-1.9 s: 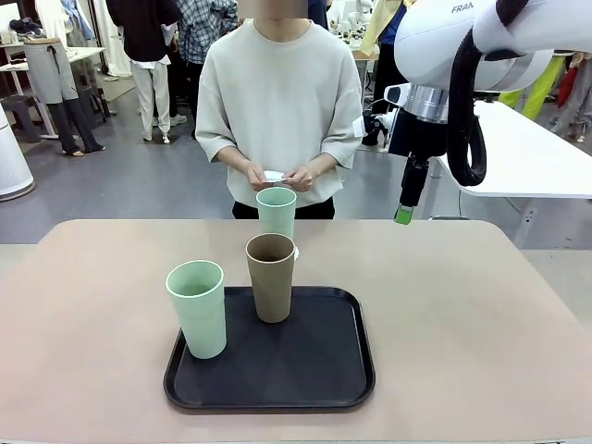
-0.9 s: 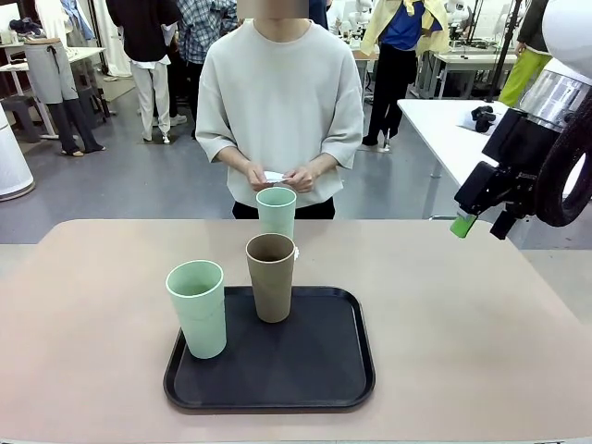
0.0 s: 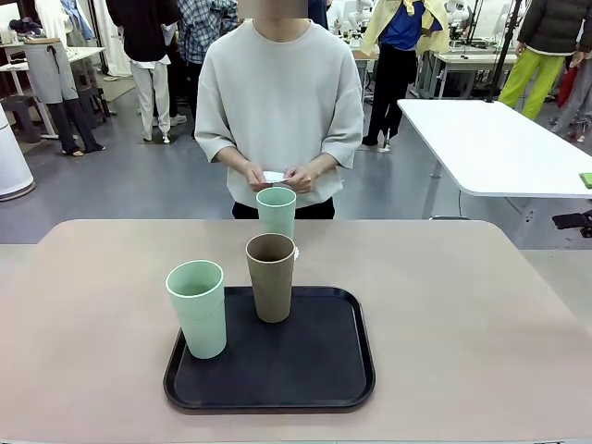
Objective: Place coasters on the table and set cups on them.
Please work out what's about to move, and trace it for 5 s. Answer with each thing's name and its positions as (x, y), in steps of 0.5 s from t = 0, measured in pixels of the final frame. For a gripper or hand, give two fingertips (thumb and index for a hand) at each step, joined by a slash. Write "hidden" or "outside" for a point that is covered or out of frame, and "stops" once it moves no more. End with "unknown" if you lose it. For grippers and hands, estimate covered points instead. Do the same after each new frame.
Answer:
white paper coaster: (274, 177) (275, 176) (278, 177) (297, 184) (373, 215) (422, 247) (434, 260) stops
white paper coaster: (273, 176) (273, 174) (276, 175) (279, 176) (279, 178) (277, 179) (275, 178) (266, 177) (258, 179) (264, 178) (271, 178)
hand on the left: (264, 179)/(268, 184) (262, 179)/(268, 183) (265, 178)/(270, 184) (269, 178)/(272, 184) (268, 178)/(271, 185) (266, 178)/(269, 185) (264, 178)/(268, 185) (256, 177)/(261, 185) (250, 180)/(256, 186) (256, 178)/(261, 185) (263, 179)/(267, 185)
hand on the right: (285, 176)/(282, 182) (283, 176)/(282, 181) (287, 178)/(286, 183) (307, 184)/(305, 189) (384, 210)/(392, 211) (431, 244)/(446, 243) (374, 218)/(384, 224) (281, 176)/(277, 184) (269, 179)/(266, 186) (274, 178)/(271, 184) (281, 178)/(279, 184)
robot's right gripper: (555, 222)/(581, 182) (556, 227)/(573, 184) (534, 224)/(539, 182) (535, 231)/(538, 189) (535, 231)/(538, 188) (535, 231)/(538, 188) (535, 231)/(538, 188) (535, 231)/(538, 188) (535, 231)/(538, 189) (495, 207)/(493, 187) (400, 209)/(403, 216)

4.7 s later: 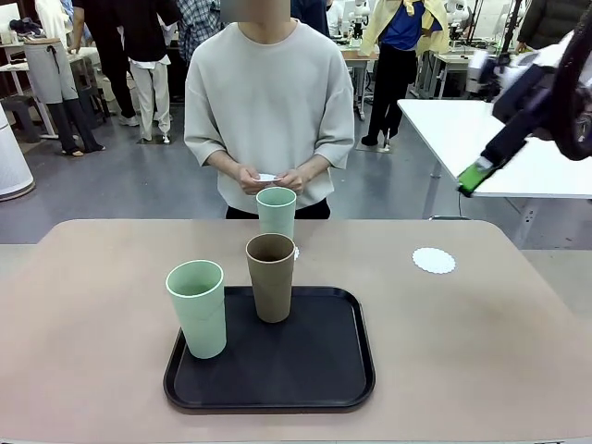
hand on the right: (277, 178)/(274, 183) (284, 178)/(282, 185) stops
robot's right gripper: (462, 194)/(461, 186) (372, 222)/(377, 236) (370, 227)/(376, 243) (359, 220)/(369, 245) (351, 234)/(363, 266) (343, 250)/(349, 279) (344, 249)/(350, 279) (334, 261)/(338, 293) (306, 269)/(306, 302) (298, 273)/(298, 305) (293, 274)/(294, 305)

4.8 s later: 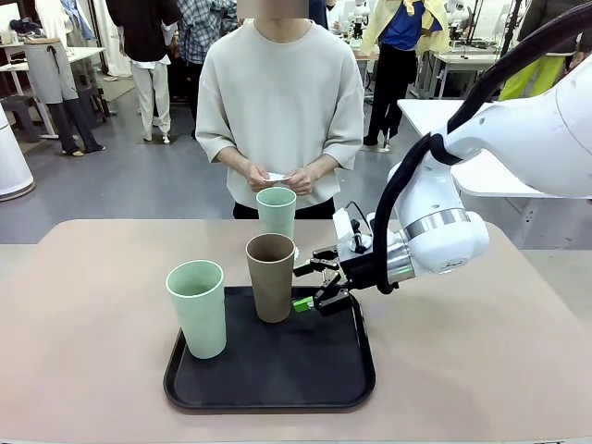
brown cup: (271, 277) (271, 277) (271, 277) (271, 277) (268, 276) (266, 275) (270, 265) (285, 213) (291, 195) (319, 180) (367, 160)
robot's right gripper: (295, 275)/(295, 306) (292, 273)/(292, 304) (283, 274)/(284, 305) (276, 273)/(277, 304) (267, 277)/(267, 301) (259, 279)/(260, 297) (261, 275)/(263, 299) (278, 213)/(279, 240) (285, 206)/(287, 231) (287, 202)/(289, 228) (399, 136)/(396, 157)

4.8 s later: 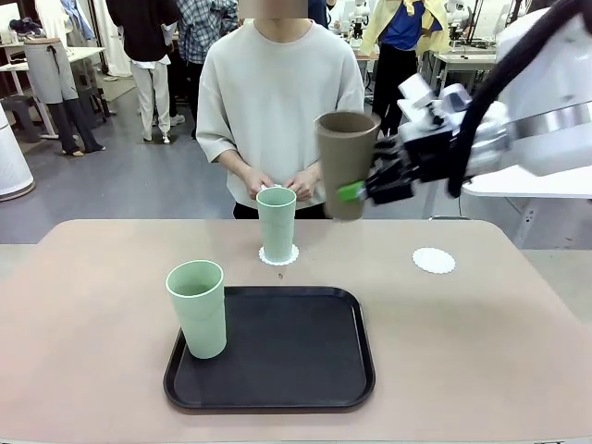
brown cup: (346, 164) (399, 155) (452, 147) (485, 140) (483, 150) (474, 179) (464, 204) (457, 215) (452, 221) (446, 228) (443, 233)
robot's right gripper: (340, 168)/(341, 192) (464, 115)/(457, 133) (476, 138)/(472, 154) (473, 147)/(470, 162) (467, 158)/(469, 172) (460, 185)/(466, 201) (453, 209)/(457, 227) (445, 218)/(449, 236) (442, 225)/(447, 243) (427, 236)/(434, 254) (432, 233)/(439, 251)

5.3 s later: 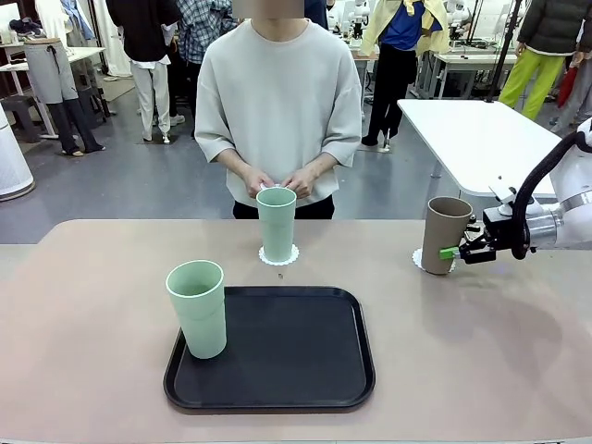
robot's right gripper: (432, 235)/(439, 253) (432, 234)/(439, 252) (433, 231)/(441, 252) (434, 232)/(442, 252) (443, 239)/(452, 260) (464, 244)/(475, 266) (493, 237)/(510, 265) (483, 202)/(502, 233) (480, 194)/(496, 226) stops

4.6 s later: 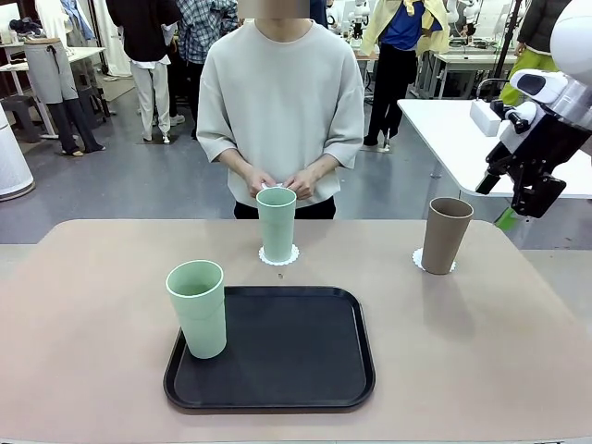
white paper coaster: (275, 189) (275, 189) (275, 189) (275, 189) (275, 189) (275, 189) (246, 190) (210, 192) (157, 224) (103, 265) (100, 266)
hand on the left: (275, 185)/(267, 192) (275, 185)/(267, 192) (275, 185)/(267, 192) (275, 185)/(267, 192) (275, 185)/(267, 192) (275, 185)/(267, 192) (243, 187)/(234, 193) (204, 189)/(192, 195) (149, 221)/(136, 219) (97, 263)/(82, 253) (145, 242)/(134, 239)
robot's right gripper: (482, 193)/(499, 225) (482, 193)/(499, 225) (491, 178)/(498, 209) (574, 211)/(552, 237) (566, 231)/(548, 245) (569, 253)/(565, 240) (575, 235)/outside outside outside stops

